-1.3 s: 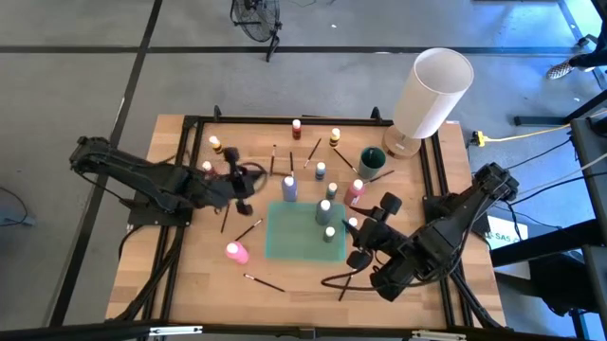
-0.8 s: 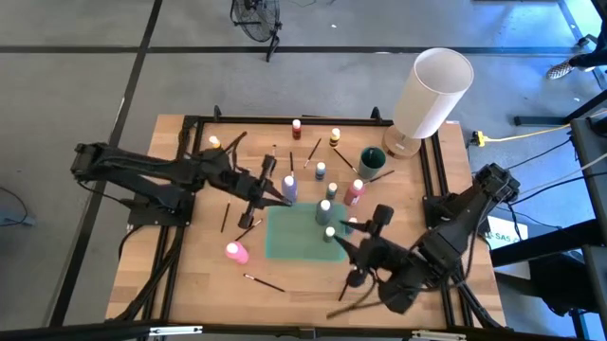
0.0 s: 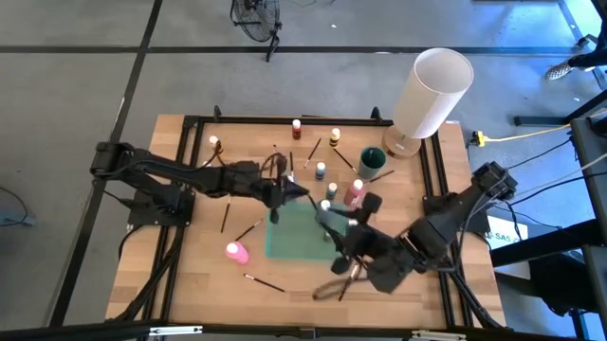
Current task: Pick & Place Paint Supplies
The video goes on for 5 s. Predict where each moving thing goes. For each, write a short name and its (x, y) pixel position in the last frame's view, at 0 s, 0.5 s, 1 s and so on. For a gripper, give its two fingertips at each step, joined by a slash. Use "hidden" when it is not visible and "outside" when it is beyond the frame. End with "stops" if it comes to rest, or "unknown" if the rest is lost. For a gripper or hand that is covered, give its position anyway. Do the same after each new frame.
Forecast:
thin black paintbrush: (312, 202) (312, 201) (312, 201) (312, 201) (314, 202) (315, 203) (316, 203) (319, 206) (326, 208) (348, 212) (370, 215)
robot's left gripper: (309, 192)/(309, 192) (299, 182)/(299, 182) (302, 183)/(302, 183) (305, 188)/(305, 188) (309, 189)/(309, 189) (309, 190)/(309, 190) (309, 190)/(309, 190) (310, 190)/(310, 191) (310, 182)/(309, 184) (291, 143)/(293, 149) (292, 155)/(292, 163)
robot's right gripper: (322, 223)/(328, 209) (324, 221)/(329, 208) (316, 207)/(323, 196) (321, 208)/(329, 199) (316, 215)/(323, 206) (312, 213)/(319, 203) (317, 210)/(319, 206) (321, 205)/(322, 203) (326, 207)/(327, 205) (364, 209)/(366, 208) (371, 218)/(372, 217)

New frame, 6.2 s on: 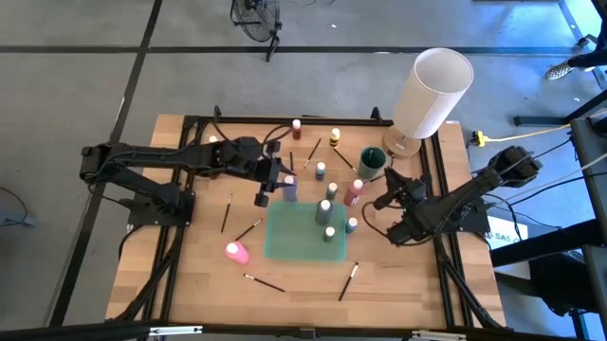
thin black paintbrush: (389, 168) (392, 156) (391, 152) (396, 149) (401, 146) (401, 154) (400, 165) (399, 176) (394, 194) (388, 213) (370, 214)
robot's right gripper: (386, 168)/(387, 167) (390, 157)/(392, 157) (387, 154)/(388, 154) (388, 152)/(390, 151) (398, 145)/(400, 144) (421, 140)/(422, 139) (406, 164)/(407, 163) (398, 175)/(399, 174) (394, 194)/(395, 193) (388, 209)/(389, 207) (366, 258)/(365, 255)

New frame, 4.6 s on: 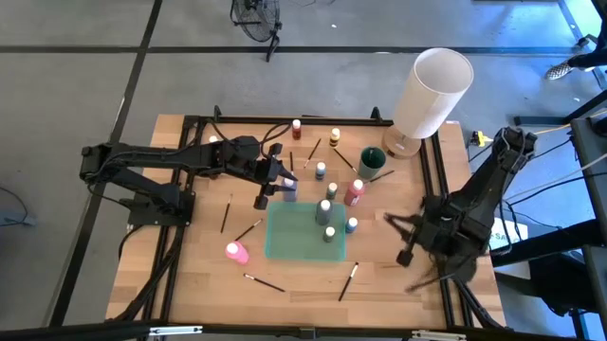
thin black paintbrush: (387, 217) (366, 213) (353, 207) (370, 188) (379, 160) (383, 142) (380, 144) (377, 146) (374, 152) (372, 157) (370, 159)
robot's left gripper: (298, 181)/(295, 190) (295, 187)/(292, 196) (291, 198)/(288, 206) stops
robot's right gripper: (383, 219)/(384, 217) (357, 253)/(357, 251) (354, 205)/(355, 203) (363, 186)/(363, 184) (374, 152)/(375, 151) (380, 140)/(381, 139) (375, 145)/(376, 144) (374, 146)/(376, 145) (374, 147)/(376, 145) (372, 147)/(380, 142) (366, 167)/(373, 156)

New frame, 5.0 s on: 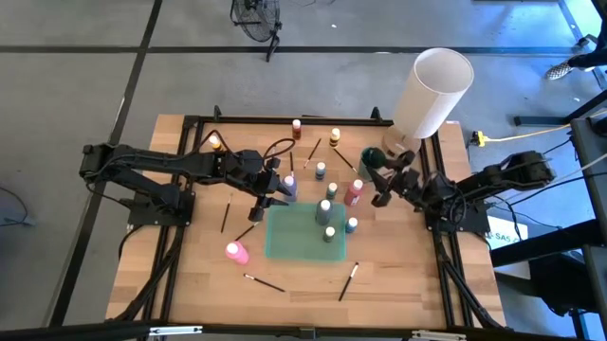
robot's right gripper: (366, 167)/(373, 156) (361, 180)/(366, 168) (345, 187)/(352, 176) (352, 190)/(358, 179) (353, 189)/(359, 179) (352, 190)/(359, 179) (353, 193)/(360, 181) (354, 192)/(362, 180) (353, 192)/(360, 181) stops

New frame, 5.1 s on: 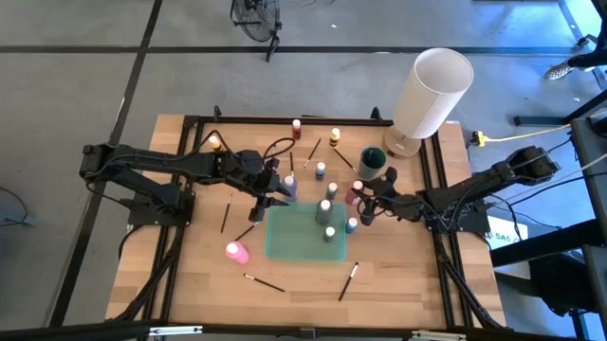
dusty pink paint bottle: (354, 193) (354, 189) (352, 196) (348, 205) (346, 208) (343, 208) (341, 208) (337, 208) stops
robot's left gripper: (291, 197)/(289, 205) (290, 201)/(287, 209) (289, 201)/(286, 209) (289, 201)/(286, 209) (290, 203)/(287, 211) (298, 210)/(296, 218) (306, 212)/(303, 220) stops
robot's right gripper: (352, 187)/(356, 181) (348, 188)/(352, 182) (350, 193)/(354, 186) (348, 203)/(351, 196) (343, 204)/(346, 196) (341, 205)/(344, 197) (340, 204)/(343, 196) (334, 204)/(337, 197) stops

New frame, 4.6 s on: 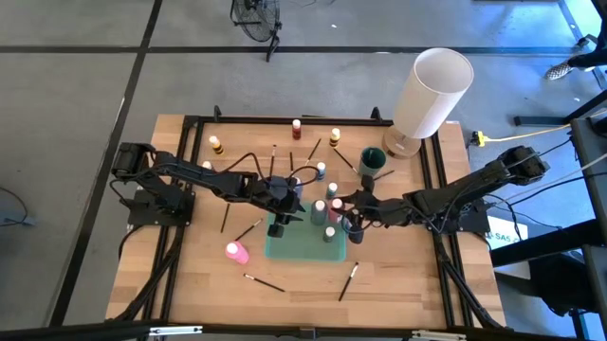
robot's left gripper: (305, 212)/(303, 220) (305, 212)/(303, 220) (305, 212)/(303, 220) (304, 213)/(302, 220) (304, 213)/(302, 220) (302, 212)/(299, 220) (291, 206)/(289, 214) (257, 206)/(258, 213) (256, 209)/(259, 216) (259, 213)/(262, 219) (259, 214)/(262, 221)

